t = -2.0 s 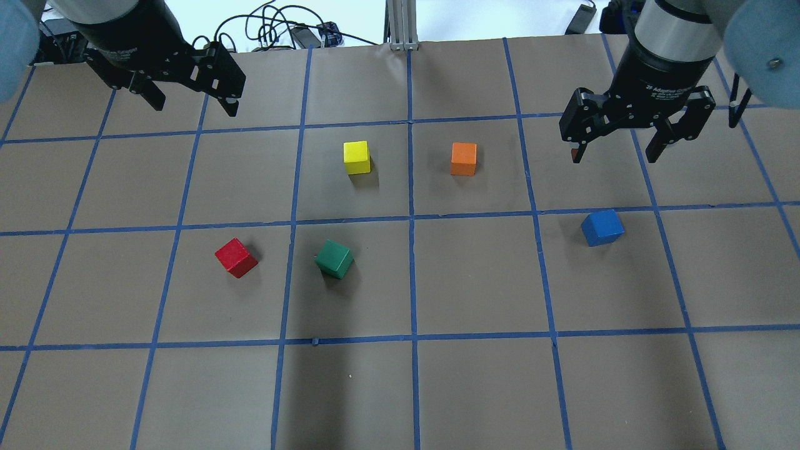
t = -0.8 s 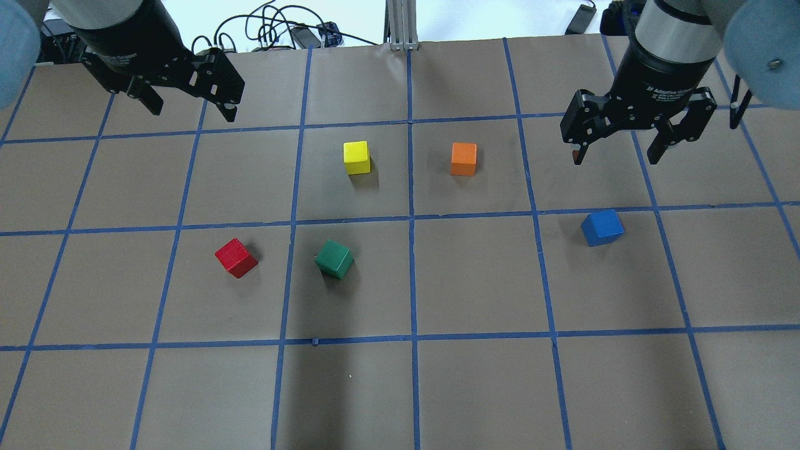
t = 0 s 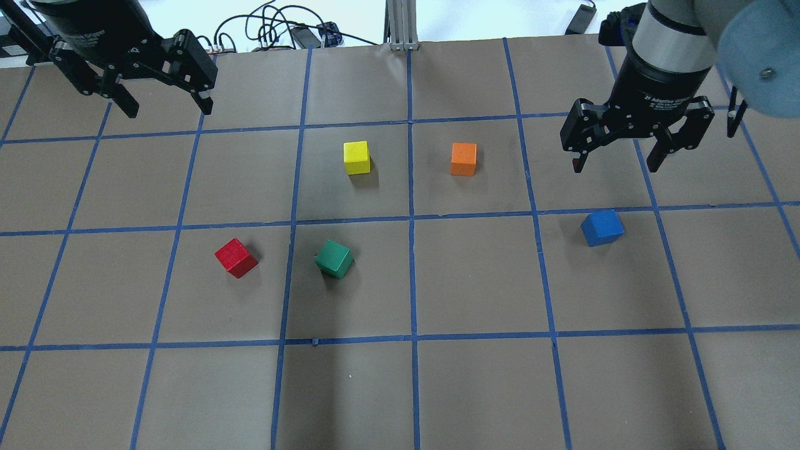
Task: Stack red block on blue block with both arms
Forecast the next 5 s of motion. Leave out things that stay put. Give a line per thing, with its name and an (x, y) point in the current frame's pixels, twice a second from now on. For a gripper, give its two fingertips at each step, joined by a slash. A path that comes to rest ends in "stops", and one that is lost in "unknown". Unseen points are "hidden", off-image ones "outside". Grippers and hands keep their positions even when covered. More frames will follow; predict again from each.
red block: (236, 257) (236, 257) (236, 257) (236, 257) (236, 254) (236, 238) (235, 221) (300, 195) (375, 189) (401, 200) (408, 209)
robot's left gripper: (139, 113)/(207, 110) (159, 133)/(225, 131) (177, 176)/(233, 174) (188, 216)/(238, 211) (203, 257)/(249, 245) (218, 269)/(255, 258) (226, 234)/(252, 227) (287, 202)/(315, 202) (362, 194)/(389, 195) (386, 206)/(412, 207) (383, 202)/(425, 202)

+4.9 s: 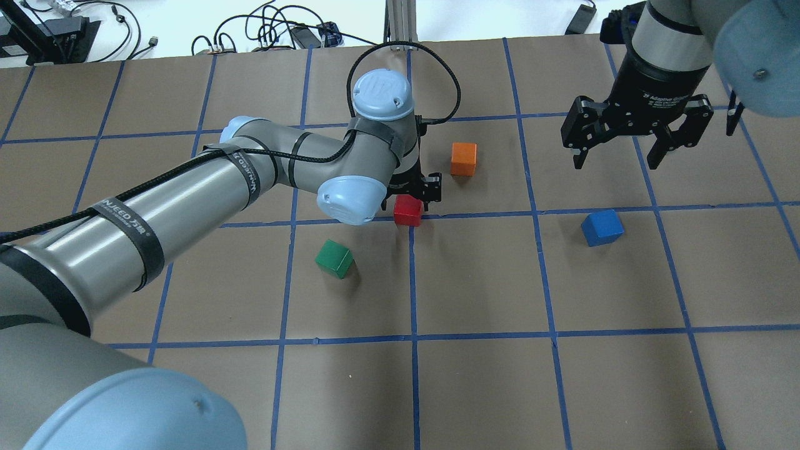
robot's left gripper: (387, 206)/(421, 206) (370, 167)/(417, 167) (272, 129)/(326, 134) (195, 124)/(258, 126) (189, 124)/(253, 126) (191, 125)/(253, 127) stops
robot's right gripper: (579, 164)/(647, 165) (577, 166)/(644, 167) (566, 155)/(631, 156) (495, 144)/(551, 143) (435, 157)/(484, 158) (413, 174)/(460, 175) (397, 183)/(442, 185) (396, 195)/(439, 198) (383, 201)/(425, 207) (389, 211)/(424, 216) (395, 207)/(420, 211)

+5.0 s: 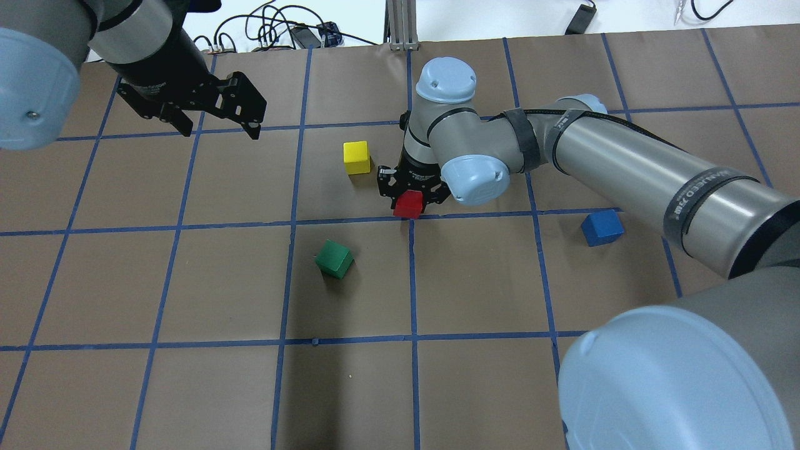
red block: (409, 202) (472, 176) (552, 174) (621, 199) (628, 211) (622, 214) (618, 215) stops
robot's right gripper: (396, 205)/(421, 209) (441, 174)/(469, 179) (535, 179)/(566, 180) (601, 205)/(632, 203) (611, 218)/(639, 214) (607, 221)/(634, 217) (602, 222)/(630, 217) (601, 223)/(628, 219) (601, 221)/(628, 216) (600, 222)/(627, 217) (596, 223)/(636, 215)

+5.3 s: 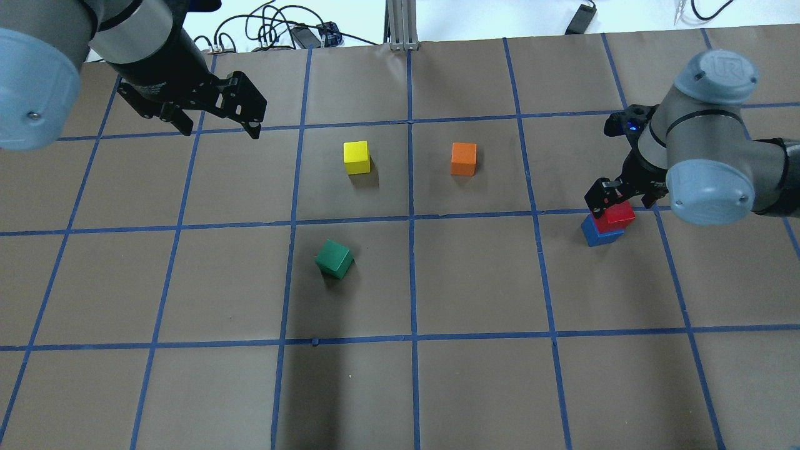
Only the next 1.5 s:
robot's right gripper: (597, 214)/(643, 206) (612, 198)/(664, 190) (594, 195)/(654, 188) (572, 174)/(637, 170)

